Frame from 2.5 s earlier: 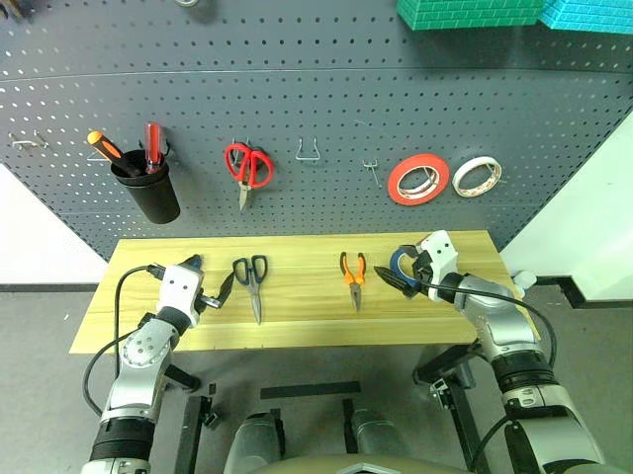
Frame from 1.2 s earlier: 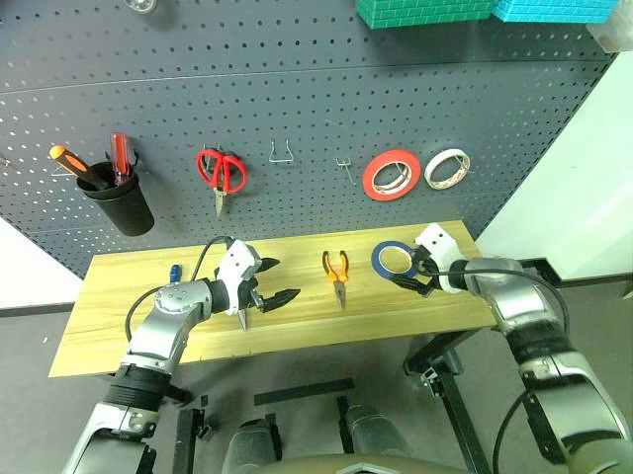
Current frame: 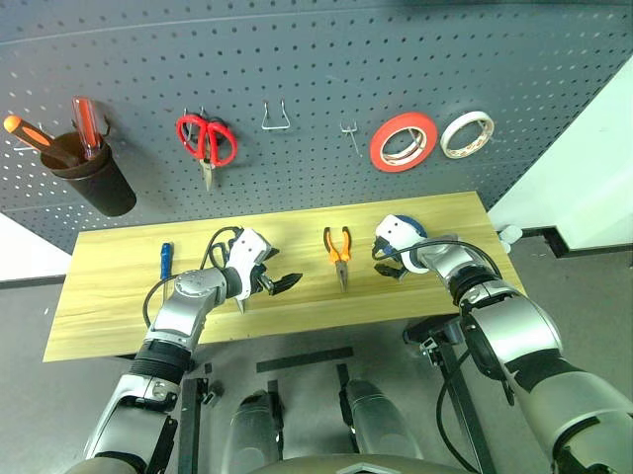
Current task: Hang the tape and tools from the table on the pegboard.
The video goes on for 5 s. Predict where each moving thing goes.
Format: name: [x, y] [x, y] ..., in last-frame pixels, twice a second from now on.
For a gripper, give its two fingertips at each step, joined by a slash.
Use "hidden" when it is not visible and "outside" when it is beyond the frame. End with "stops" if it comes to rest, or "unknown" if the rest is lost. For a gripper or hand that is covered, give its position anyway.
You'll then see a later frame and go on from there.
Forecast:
blue tape roll: [404, 235] [407, 228] [405, 228] [413, 224] [404, 190] [375, 152] [358, 165] [354, 163] [355, 164] [359, 164] [369, 154]
orange-handled pliers: [339, 257] [343, 249] [343, 249] [346, 247] [342, 254] [339, 263] [340, 266] [341, 267] [342, 267] [345, 267] [351, 261]
blue-handled scissors: [231, 272] [231, 262] [231, 262] [231, 261] [235, 270] [233, 276] [235, 277] [237, 278] [238, 278] [241, 276] [245, 268]
blue screwdriver: [165, 274] [163, 264] [164, 264] [164, 262] [166, 270] [168, 278] [170, 280] [172, 280] [174, 280] [177, 278] [179, 269]
left gripper: [279, 251]/[303, 275] [275, 246]/[298, 271] [274, 243]/[298, 270] [266, 237]/[291, 267] [257, 227]/[281, 258] [256, 218]/[281, 250] [251, 221]/[278, 252] [247, 223]/[274, 253] [242, 227]/[270, 255] [239, 234]/[268, 261] [241, 238]/[272, 262]
right gripper: [381, 244]/[374, 267] [381, 232]/[375, 249] [383, 233]/[382, 240] [405, 236]/[402, 244] [394, 208]/[386, 220] [364, 176]/[356, 190] [347, 193]/[341, 199] [346, 178]/[334, 194] [352, 166]/[332, 192] [356, 179]/[332, 209] [350, 212]/[338, 230]

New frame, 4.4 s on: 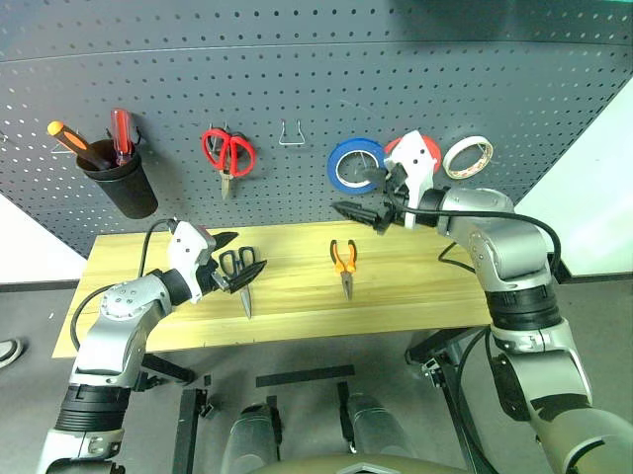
blue tape roll: [357, 166] [367, 156] [376, 143] [373, 131] [374, 129] [375, 128] [378, 126] [380, 132] [371, 152] [363, 165] [358, 173]
orange-handled pliers: [344, 268] [350, 262] [354, 255] [351, 247] [350, 245] [348, 241] [346, 231] [315, 186] [315, 97] [302, 66] [289, 61]
blue-handled scissors: [240, 277] [244, 270] [246, 261] [241, 256] [240, 254] [239, 254] [239, 252] [241, 255] [244, 267] [243, 275] [242, 280]
blue screwdriver: [176, 279] [179, 270] [179, 261] [171, 256] [171, 254] [171, 254] [171, 251] [173, 255] [178, 267] [179, 275] [179, 280]
left gripper: [238, 233]/[267, 261] [241, 237]/[271, 262] [244, 239]/[275, 261] [247, 246]/[281, 265] [242, 252]/[276, 271] [238, 255]/[272, 274] [230, 248]/[267, 266] [219, 218]/[253, 242] [221, 195]/[254, 221] [206, 187]/[240, 214] [187, 185]/[223, 210]
right gripper: [357, 173]/[331, 204] [351, 206]/[337, 226] [346, 226]/[341, 239] [358, 219]/[339, 219] [352, 231]/[338, 235] [348, 235]/[338, 242] [347, 228]/[337, 234] [317, 188]/[305, 196] [312, 102]/[300, 108] [298, 71]/[285, 74] [285, 62]/[271, 64]

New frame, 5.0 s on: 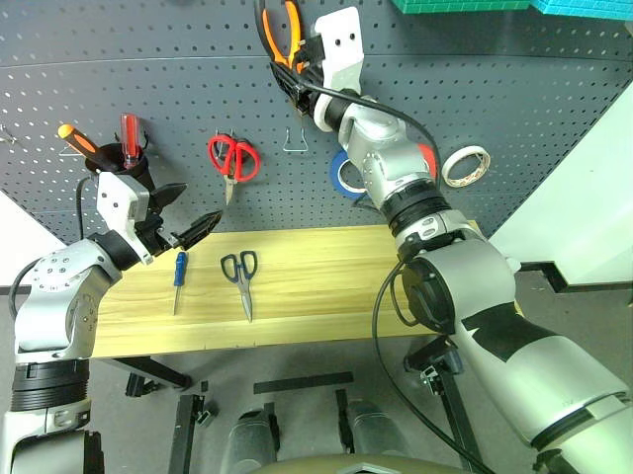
blue tape roll: [358, 173] [359, 173] [371, 171] [382, 161] [385, 155] [386, 148] [385, 147] [384, 144] [384, 147] [385, 153] [389, 142]
orange-handled pliers: [289, 61] [287, 84] [290, 71] [295, 70] [310, 91] [319, 99] [315, 96] [315, 93] [315, 98] [317, 104] [319, 90]
blue-handled scissors: [242, 280] [242, 280] [252, 276] [254, 269] [255, 265] [256, 262] [252, 261] [251, 259] [251, 260] [254, 262] [253, 257]
blue screwdriver: [179, 280] [180, 279] [190, 276] [193, 265] [193, 261] [193, 258] [188, 259] [186, 258] [187, 258] [190, 259] [188, 251]
left gripper: [187, 185]/[223, 210] [184, 184]/[221, 209] [192, 203]/[228, 227] [200, 214]/[235, 238] [204, 214]/[240, 237] [207, 212]/[242, 236] [213, 211]/[246, 235] [220, 216]/[251, 239] [227, 220]/[260, 238] [236, 234]/[269, 240] [236, 252]/[273, 258]
right gripper: [285, 62]/[271, 64] [287, 89]/[274, 93] [287, 76]/[274, 79] [291, 76]/[279, 79] [308, 95]/[295, 100] [329, 90]/[303, 102] [357, 63]/[317, 82] [354, 77]/[318, 105] [348, 184]/[327, 214] [358, 220]/[340, 244] [366, 223]/[349, 247]

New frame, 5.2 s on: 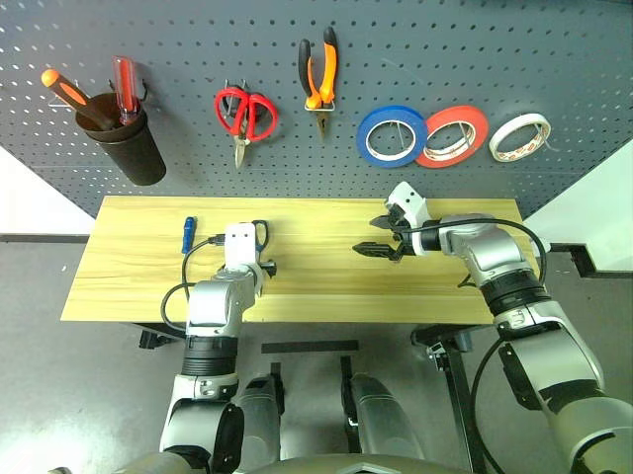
blue tape roll: [392, 136] [396, 119] [388, 118] [388, 118] [392, 122] [392, 140] [384, 158] [384, 160] [381, 163] stops
orange-handled pliers: [319, 82] [316, 60] [307, 59] [307, 59] [313, 63] [320, 87] [318, 111] [318, 114] [316, 118] stops
blue-handled scissors: [252, 254] [248, 245] [241, 246] [228, 246] [219, 239] [212, 225] [223, 159] [246, 174] [253, 169] [258, 163] [259, 164]
blue screwdriver: [186, 248] [179, 239] [174, 242] [174, 242] [178, 243] [186, 251] [191, 262] hidden hidden hidden [195, 269]
left gripper: [235, 260]/[274, 267] [235, 251]/[276, 254] [236, 254]/[259, 256] [226, 254]/[235, 255] [217, 250]/[225, 252] [209, 244]/[218, 247] [223, 185]/[232, 189] [243, 195]/[252, 199] [246, 184]/[262, 189] [239, 178]/[265, 184] [198, 193]/[238, 199]
right gripper: [369, 222]/[352, 247] [375, 223]/[357, 247] [377, 224]/[358, 247] [375, 223]/[357, 247] [360, 202]/[347, 233] [356, 163]/[347, 203] [364, 123]/[355, 167] [371, 118]/[359, 160] [377, 121]/[363, 162] [381, 131]/[364, 170] [377, 154]/[361, 192]

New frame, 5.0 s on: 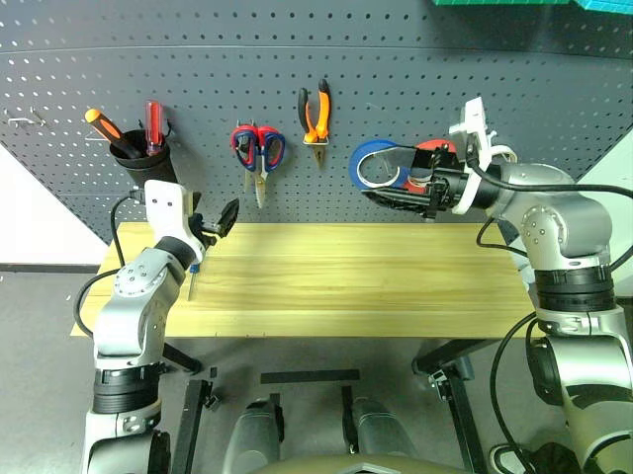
blue tape roll: [380, 167] [384, 168] [396, 147] [397, 119] [386, 112] [389, 113] [395, 120] [399, 145] [398, 162] [395, 168] [394, 167]
orange-handled pliers: [315, 123] [320, 123] [328, 93] [317, 58] [302, 51] [306, 52] [315, 60] [331, 91] [340, 112] [337, 120] [335, 119]
blue-handled scissors: [259, 164] [256, 163] [253, 141] [242, 114] [224, 108] [221, 108] [231, 114] [260, 135] [273, 150] [269, 157] [266, 157]
blue screwdriver: [195, 269] [198, 267] [195, 251] [180, 239] [171, 241] [165, 245] [155, 242] [149, 192] [148, 100] [133, 57] [133, 62]
left gripper: [198, 193]/[238, 199] [144, 217]/[187, 220] [145, 227]/[186, 229] [159, 222]/[197, 223] [159, 224]/[183, 225] [158, 230]/[168, 231] [150, 227]/[160, 228] [143, 180]/[156, 180] [139, 88]/[156, 90] [123, 43]/[140, 43] [123, 48]/[139, 48]
right gripper: [377, 154]/[361, 192] [299, 209]/[289, 246] [313, 211]/[300, 242] [333, 213]/[318, 242] [340, 219]/[323, 247] [339, 210]/[326, 241] [338, 190]/[330, 225] [341, 139]/[337, 182] [351, 107]/[346, 150] [352, 108]/[346, 149] [354, 117]/[345, 156]

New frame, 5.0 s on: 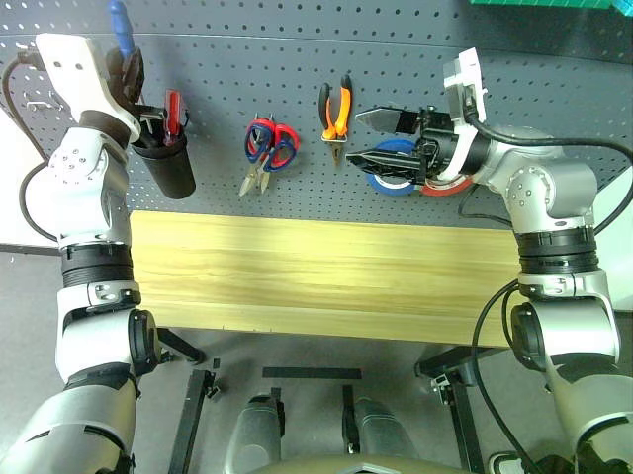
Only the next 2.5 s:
blue screwdriver: [133, 62] [155, 114] [176, 142] [177, 143] [174, 144] [170, 146]
left gripper: [123, 48]/[139, 48] [125, 79]/[155, 85] [139, 115]/[183, 127] [184, 178]/[217, 194] [204, 195]/[233, 214] [224, 212]/[248, 233]
right gripper: [354, 117]/[345, 156] [355, 122]/[344, 163] [354, 142]/[343, 180] [358, 177]/[346, 210] [370, 192]/[357, 223] [382, 206]/[367, 235]

